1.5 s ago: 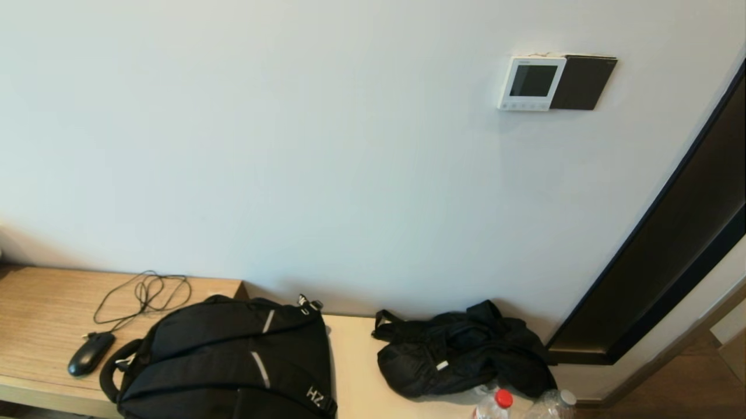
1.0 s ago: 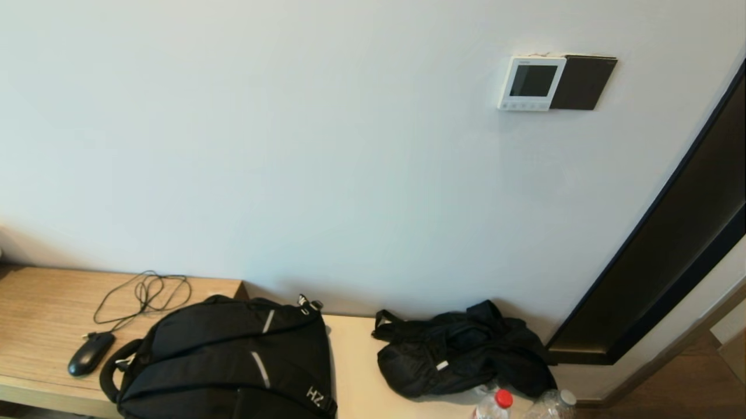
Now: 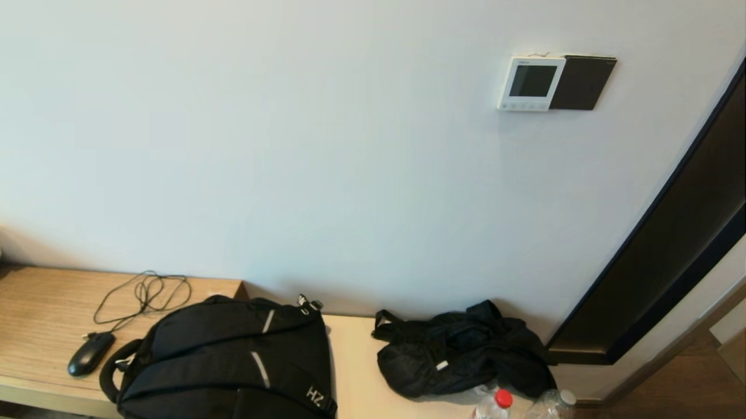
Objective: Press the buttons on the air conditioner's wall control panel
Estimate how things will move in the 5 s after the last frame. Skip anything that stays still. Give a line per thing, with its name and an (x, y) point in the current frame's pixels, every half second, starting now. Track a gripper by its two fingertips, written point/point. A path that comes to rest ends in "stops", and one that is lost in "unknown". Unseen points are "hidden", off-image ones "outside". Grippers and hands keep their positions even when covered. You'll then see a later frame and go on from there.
robot's right gripper: outside outside (652, 79)/(655, 78) (552, 107)/(554, 107) (537, 115)/(539, 115) (555, 106)/(557, 106) (557, 107)/(559, 107) (549, 109)/(551, 109) (544, 105)/(546, 105) stops

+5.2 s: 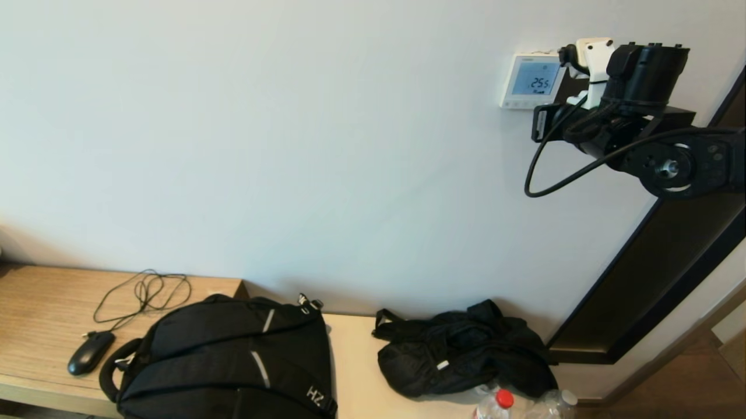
robot's right gripper: (541, 106)/(543, 105) (526, 108)/(528, 107) (537, 104)/(539, 103) (532, 107)/(534, 107) (530, 107)/(532, 107) (527, 108)/(529, 107) (528, 106)/(530, 105) (529, 106)/(531, 105) (526, 107)/(528, 107) (529, 103)/(530, 103) (546, 98)/(548, 98)

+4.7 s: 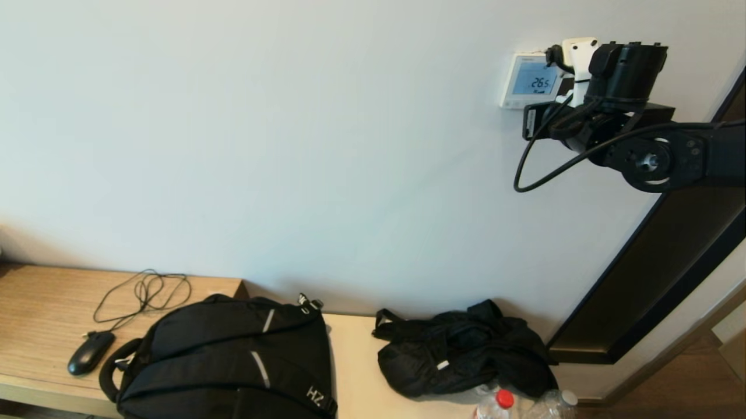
robot's right gripper: (535, 104)/(537, 104) (556, 97)/(558, 97) (611, 92)/(613, 92) (720, 102)/(724, 102) outside outside outside outside stops

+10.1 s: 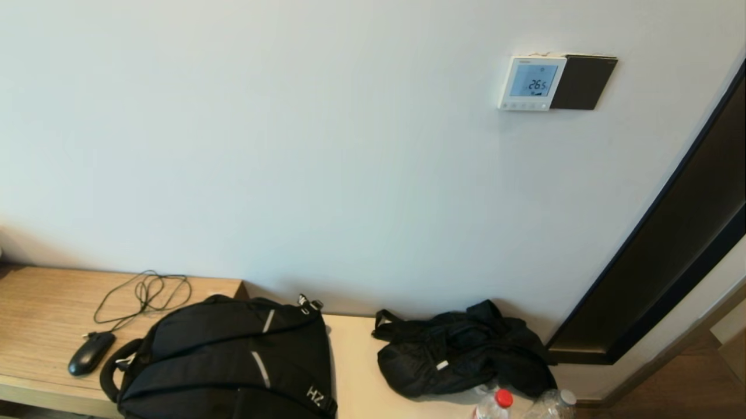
robot's right gripper: outside outside (649, 113)/(651, 113) (577, 108)/(579, 108) (551, 105)/(554, 105) (540, 105)/(542, 105) (536, 111)/(538, 111) (535, 106)/(537, 106) (533, 105)/(535, 105) (540, 107)/(542, 107) (578, 101)/(580, 101)

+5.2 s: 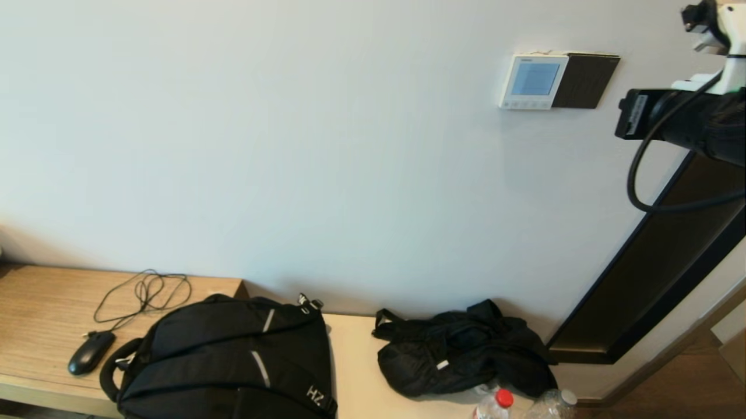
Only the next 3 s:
robot's right gripper: (610, 100)/(612, 100) (682, 137)/(685, 137) (705, 241)/(708, 240) (711, 352)/(713, 352) (711, 403)/(714, 402) outside outside

